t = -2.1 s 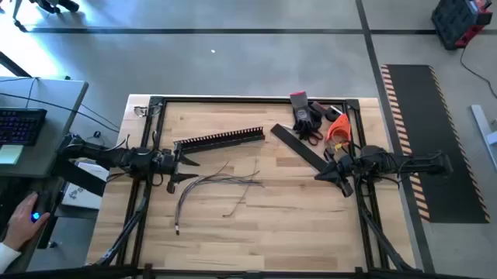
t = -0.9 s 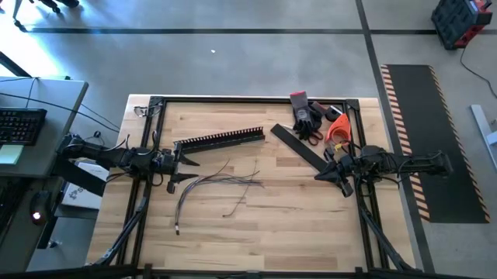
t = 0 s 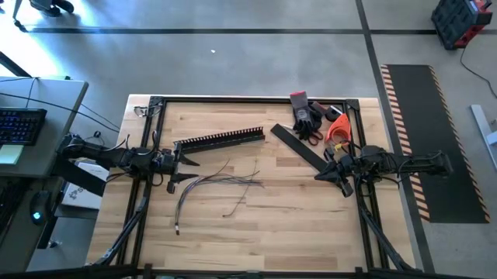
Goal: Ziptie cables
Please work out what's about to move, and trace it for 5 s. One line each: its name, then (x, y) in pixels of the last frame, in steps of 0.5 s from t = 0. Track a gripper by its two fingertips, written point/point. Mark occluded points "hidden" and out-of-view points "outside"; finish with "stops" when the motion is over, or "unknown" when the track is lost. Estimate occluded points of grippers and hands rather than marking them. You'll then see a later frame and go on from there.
bundle of multicolored wires: (208, 188) (208, 188) (208, 188) (208, 188) (208, 188) (208, 188) (208, 188) (208, 188) (209, 186) (214, 185) (223, 185)
robot's left gripper: (200, 167)/(198, 175) (200, 165)/(199, 174) (199, 157)/(199, 165) (189, 134)/(192, 141) (186, 139)/(186, 146) (185, 139)/(186, 147) (192, 153)/(193, 159) (198, 164)/(199, 171) (198, 173)/(197, 183) (188, 177)/(189, 188) (192, 190)/(191, 199)
robot's right gripper: (314, 178)/(314, 178) (316, 160)/(316, 160) (314, 138)/(314, 138) (236, 170)/(237, 165) (195, 204)/(193, 194) (190, 196)/(189, 186) (207, 192)/(205, 182) (209, 181)/(209, 173) (214, 181)/(214, 181) (216, 166)/(216, 166) (234, 170)/(234, 170)

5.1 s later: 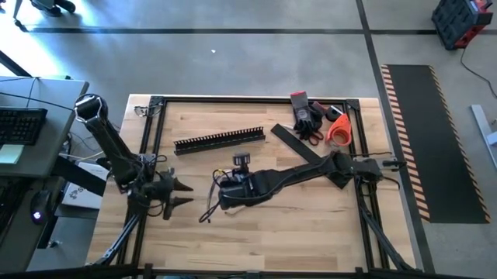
bundle of multicolored wires: (225, 184) (226, 184) (229, 185) (231, 183) (232, 179) (227, 174) (221, 168) (221, 168) (224, 170) (227, 171) (229, 172)
thin zip tie: (249, 195) (250, 195) hidden hidden (256, 194) (258, 187) (262, 178) (261, 177) hidden hidden hidden
robot's left gripper: (193, 191)/(193, 200) (202, 188)/(203, 198) (218, 188)/(219, 198) (230, 205)/(230, 209) (231, 207)/(231, 207) (227, 186)/(227, 186) (225, 188)/(225, 188) (224, 190)/(224, 190) (223, 191)/(223, 192) (209, 183)/(209, 191) (204, 178)/(203, 191)
robot's right gripper: (235, 170)/(235, 170) (237, 170)/(237, 170) (241, 173)/(241, 173) (247, 175)/(247, 175) (241, 158)/(240, 150) (246, 160)/(248, 145) (245, 204)/(246, 189) (234, 202)/(238, 189) (239, 193)/(239, 192) (248, 163)/(248, 163) (240, 169)/(240, 169)

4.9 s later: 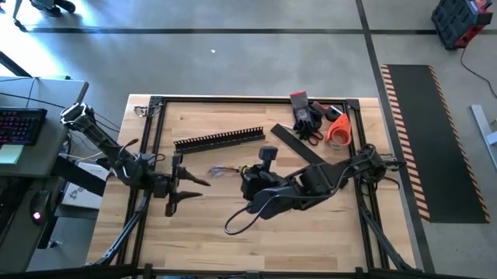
bundle of multicolored wires: (230, 172) (226, 173) (227, 174) (234, 169) (249, 162) (250, 163) (248, 161) (249, 162) (249, 164) (244, 161) (246, 181)
thin zip tie: hidden hidden hidden (253, 183) (261, 185) (262, 185) (262, 185) (262, 184) (264, 184) (267, 184) (268, 184)
black triangular fingertip cover: hidden (205, 188) (216, 225) (219, 234) stops
robot's left gripper: (204, 182)/(202, 193) (205, 178)/(207, 192) (212, 162)/(218, 175) (221, 157)/(227, 168) (229, 164)/(229, 165) (227, 159)/(230, 170) (235, 145)/(240, 163) (246, 142)/(254, 157) (251, 148)/(251, 149) (224, 171)/(224, 171) (221, 215)/(221, 215)
robot's right gripper: (240, 169)/(240, 169) (240, 169)/(240, 169) (242, 170)/(242, 169) (247, 165)/(247, 165) (274, 158)/(274, 158) (271, 159)/(271, 159) (263, 157)/(263, 157) (262, 158)/(262, 158) (269, 167)/(269, 167) (273, 152)/(273, 152) (288, 160)/(288, 160)

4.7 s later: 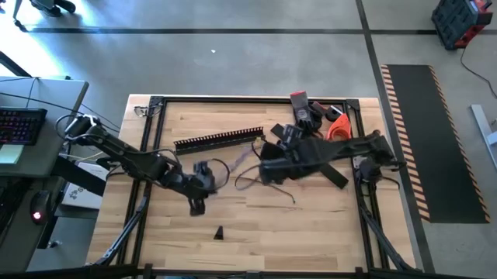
bundle of multicolored wires: (241, 160) (248, 195) stops
robot's left gripper: (217, 194)/(217, 194) (227, 217)/(227, 217) (211, 211)/(211, 216) (185, 197)/(184, 204) (202, 177)/(203, 182) (228, 165)/(228, 166) (234, 169)/(234, 169) (231, 202)/(231, 203) (244, 207)/(242, 214) (255, 204)/(253, 212) (260, 205)/(258, 213)
robot's right gripper: (275, 148)/(275, 148) (297, 165)/(297, 165) (305, 168)/(306, 167) (303, 173)/(304, 164) (291, 181)/(294, 175) (284, 198)/(284, 198) (270, 206)/(270, 206) (268, 215)/(268, 207) (266, 210)/(266, 208) (258, 208)/(258, 208) (255, 212)/(255, 212)

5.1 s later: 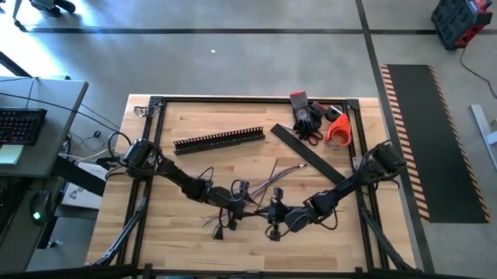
robot's left gripper: (260, 207)/(258, 214) (261, 213)/(261, 213) (260, 212)/(260, 212) (262, 206)/(262, 209) (270, 203)/(268, 212) (269, 209)/(269, 209) (268, 210)/(268, 210) stops
robot's right gripper: (255, 212)/(255, 212) (256, 212)/(256, 212) (267, 209)/(267, 209) (266, 207)/(266, 207) (264, 209)/(264, 209) (265, 210)/(265, 210) (268, 206)/(268, 206) (261, 200)/(261, 200) (262, 204)/(262, 204) (263, 204)/(263, 204) (264, 200)/(264, 200)

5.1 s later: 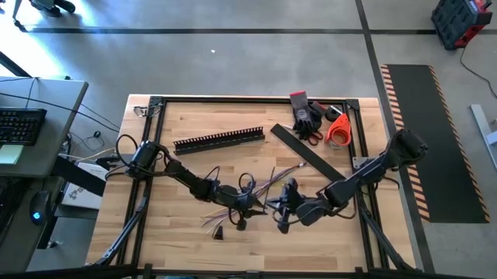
robot's left gripper: (268, 210)/(268, 214) (268, 209)/(268, 212) (268, 210)/(268, 214) (268, 216)/(267, 220) (268, 212)/(268, 212) (268, 212)/(268, 212) (267, 212)/(267, 212) (271, 207)/(269, 214) (270, 210)/(270, 210) (269, 210)/(269, 210) (267, 216)/(264, 223)
robot's right gripper: (265, 202)/(265, 202) (260, 207)/(260, 207) (262, 211)/(262, 211) (263, 208)/(263, 208) (268, 210)/(269, 208) (262, 219)/(265, 208) (264, 208)/(264, 208) (264, 208)/(264, 208) (264, 208)/(264, 208) (269, 207)/(270, 204) (271, 209)/(271, 208)

